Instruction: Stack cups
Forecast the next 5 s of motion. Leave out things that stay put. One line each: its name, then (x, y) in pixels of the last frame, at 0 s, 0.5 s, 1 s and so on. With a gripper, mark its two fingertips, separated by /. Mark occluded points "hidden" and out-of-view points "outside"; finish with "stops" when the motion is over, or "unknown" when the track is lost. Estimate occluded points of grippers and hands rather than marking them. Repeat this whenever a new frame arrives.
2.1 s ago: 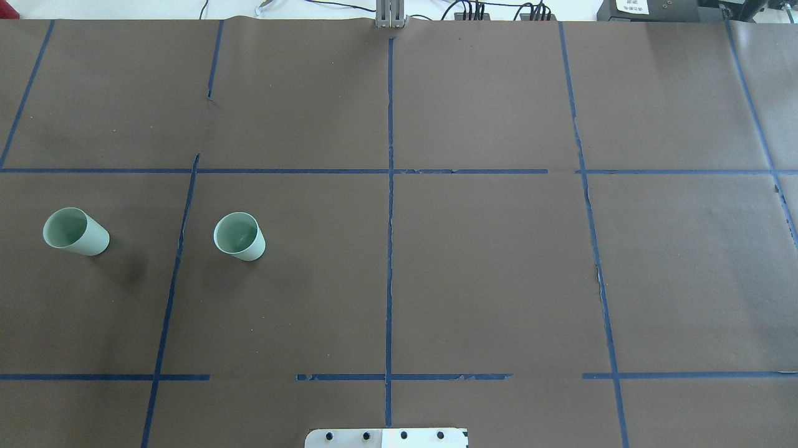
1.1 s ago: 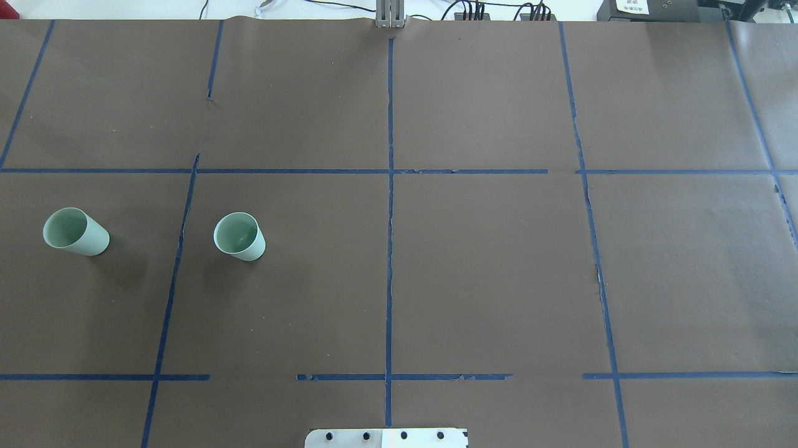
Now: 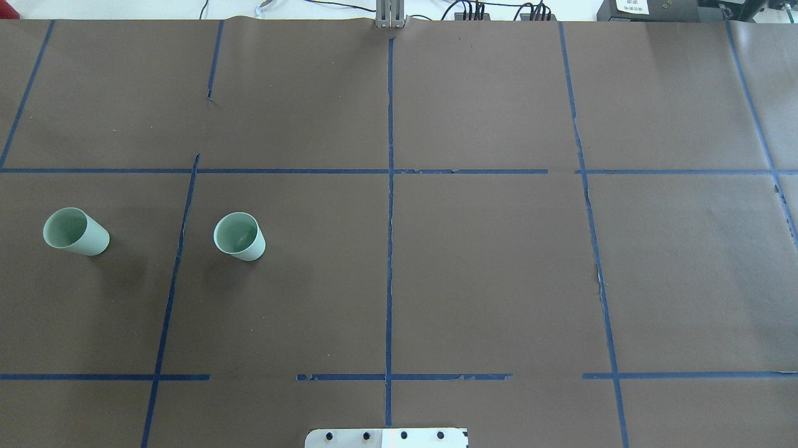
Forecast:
pale green cup: (77, 233) (77, 233) (77, 233) (77, 233) (77, 233) (65, 225) (67, 193) (81, 149) (172, 169) (204, 186) (214, 199)
black robot gripper: outside (32, 219)/(0, 221) (49, 224)/(14, 226) (67, 229)/(29, 230) (67, 231)/(49, 233) (48, 226)/(42, 227) (49, 194)/(43, 196) (61, 149)/(55, 151) (153, 170)/(146, 172) (186, 188)/(180, 190) (197, 201)/(190, 203)

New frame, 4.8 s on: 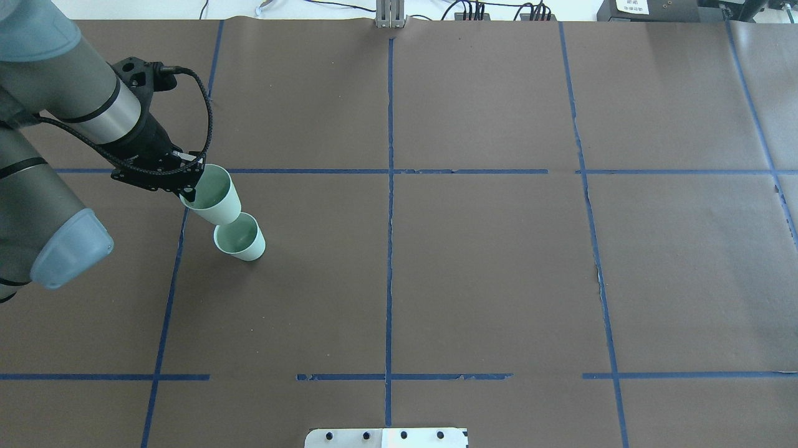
pale green cup: (212, 194) (218, 208) (225, 218) (230, 225) (235, 232) stops
black robot gripper: (194, 197)/(188, 198) (200, 209)/(194, 212) (208, 219)/(202, 221) (216, 220)/(196, 223) (223, 219)/(188, 223) (203, 191)/(150, 195) outside outside outside outside outside

